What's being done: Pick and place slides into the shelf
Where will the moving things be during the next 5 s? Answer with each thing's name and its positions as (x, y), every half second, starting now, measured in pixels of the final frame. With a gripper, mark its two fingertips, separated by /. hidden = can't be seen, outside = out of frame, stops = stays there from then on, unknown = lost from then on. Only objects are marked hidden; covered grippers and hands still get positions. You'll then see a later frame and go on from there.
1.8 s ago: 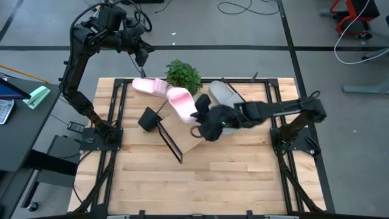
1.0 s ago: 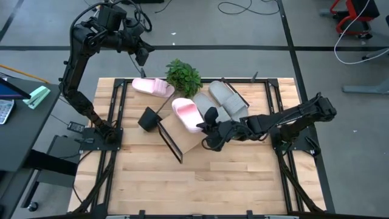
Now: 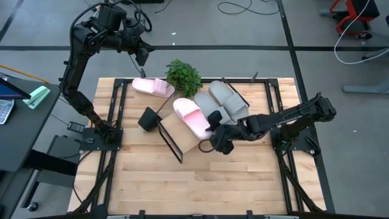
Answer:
robot's left gripper: (154, 49)/(154, 50) (154, 49)/(154, 50) (152, 51)/(153, 52) (148, 56)/(148, 57) (151, 69)/(151, 69) (152, 80)/(153, 80) (145, 77)/(147, 77) (149, 81)/(153, 81) (153, 83)/(157, 83) (157, 80)/(161, 81) (158, 84)/(161, 84)
robot's right gripper: (208, 136)/(205, 130) (211, 140)/(206, 132) (210, 136)/(206, 127) (208, 111)/(208, 101) (208, 92)/(211, 83) (203, 87)/(207, 78) stops

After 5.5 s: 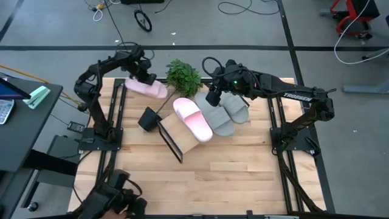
pink slide sandal: (146, 87) (145, 58) (156, 38) (170, 30) (179, 32) (183, 33) (182, 24) (185, 24) (191, 32) (194, 35) (192, 32)
robot's left gripper: (151, 84)/(152, 84) (144, 59)/(144, 59) (155, 33)/(155, 33) (171, 28)/(171, 28) (177, 35)/(177, 35) (180, 35)/(180, 35) (177, 27)/(177, 27) (186, 34)/(186, 34) (190, 42)/(191, 42) (191, 37)/(192, 37) (186, 31)/(186, 31)
robot's right gripper: (204, 83)/(209, 75) (200, 76)/(205, 68) (199, 70)/(204, 63) (210, 57)/(216, 51) (216, 45)/(220, 40) (219, 39)/(222, 34) (219, 38)/(223, 34) (225, 31)/(229, 24) (220, 31)/(221, 25) (213, 40)/(214, 35) (203, 43)/(203, 38)

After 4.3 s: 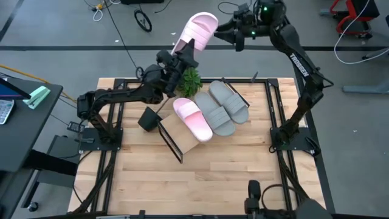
pink slide sandal: (195, 37) (193, 33) (190, 30) (188, 26) (190, 30) (191, 32) (192, 33) (193, 34) (194, 34) (206, 22) (203, 30)
robot's left gripper: (192, 39)/(192, 39) (187, 32)/(187, 32) (184, 29)/(184, 29) (184, 29)/(184, 29) (188, 33)/(188, 33) (193, 37)/(193, 37) (195, 38)/(195, 38) (195, 39)/(195, 39) (196, 40)/(197, 40) (202, 44)/(203, 46) (183, 40)/(183, 45)
robot's right gripper: (214, 34)/(214, 29) (207, 45)/(207, 41) (204, 47)/(205, 39) (199, 46)/(202, 38) (197, 48)/(199, 39) (198, 47)/(199, 39) (208, 33)/(212, 23) (211, 36)/(214, 27) (205, 38)/(205, 37) (220, 22)/(220, 22) (217, 31)/(217, 31)

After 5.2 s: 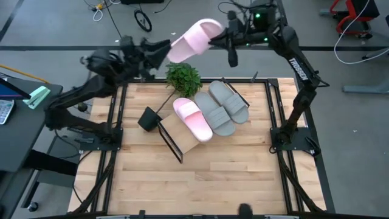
pink slide sandal: (195, 41) (182, 71) (176, 96) (179, 111) (181, 118) (178, 115) (177, 113) (176, 114) (172, 118) (173, 117) (174, 115)
robot's left gripper: (170, 41)/(171, 45) (151, 51)/(152, 56) (147, 65)/(148, 69) (153, 88)/(154, 91) (168, 95)/(169, 99) (168, 91)/(169, 93) (172, 88)/(173, 91) (182, 90)/(183, 93) (178, 94)/(178, 97) (179, 96)/(179, 98) (179, 88)/(179, 88)
robot's right gripper: (208, 42)/(208, 42) (197, 65)/(197, 64) (188, 89)/(188, 89) (189, 104)/(189, 104) (189, 108)/(189, 108) (188, 107)/(188, 107) (187, 107)/(187, 107) (186, 108)/(186, 108) (185, 113)/(185, 113) (184, 112)/(184, 112) (185, 106)/(184, 104)

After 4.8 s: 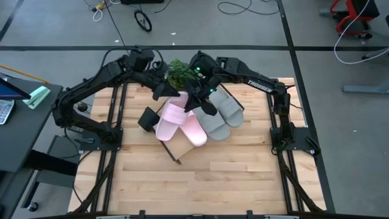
pink slide sandal: (173, 116) (174, 113) (176, 110) (177, 106) (178, 115) (178, 122) (175, 125) (170, 125) (170, 128) (171, 130) (171, 131)
robot's left gripper: (180, 95)/(180, 95) (175, 76)/(176, 76) (169, 76)/(169, 76) (165, 84)/(166, 83) (166, 96)/(166, 96) (160, 102)/(161, 102) (159, 111)/(160, 111) (152, 108)/(152, 108) (155, 113)/(155, 113) stops
robot's right gripper: (184, 111)/(184, 111) (191, 91)/(189, 86) (200, 89)/(197, 82) (207, 93)/(205, 86) (208, 93)/(205, 86) (207, 93)/(205, 86) (207, 93)/(205, 86) (207, 93)/(205, 86) (207, 94)/(205, 88) (209, 107)/(206, 101) (209, 108)/(206, 101)

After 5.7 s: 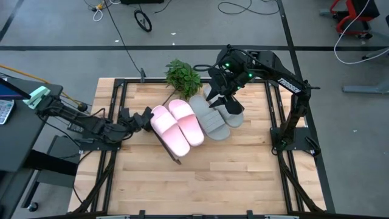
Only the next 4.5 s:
robot's left gripper: (154, 115)/(154, 114) (153, 113)/(154, 112) (156, 116)/(157, 115) (154, 114)/(156, 112) (154, 113)/(157, 111) (152, 113)/(157, 113) (145, 106)/(149, 108) (146, 108)/(147, 112) (145, 115)/(145, 116) (144, 122)/(144, 122)
robot's right gripper: (209, 108)/(206, 101) (209, 108)/(206, 101) (209, 108)/(206, 101) (212, 110)/(209, 104) (212, 109)/(209, 103) (212, 109)/(209, 103) (212, 109)/(209, 103) (217, 106)/(216, 102) (234, 94)/(234, 94) (250, 113)/(250, 113)

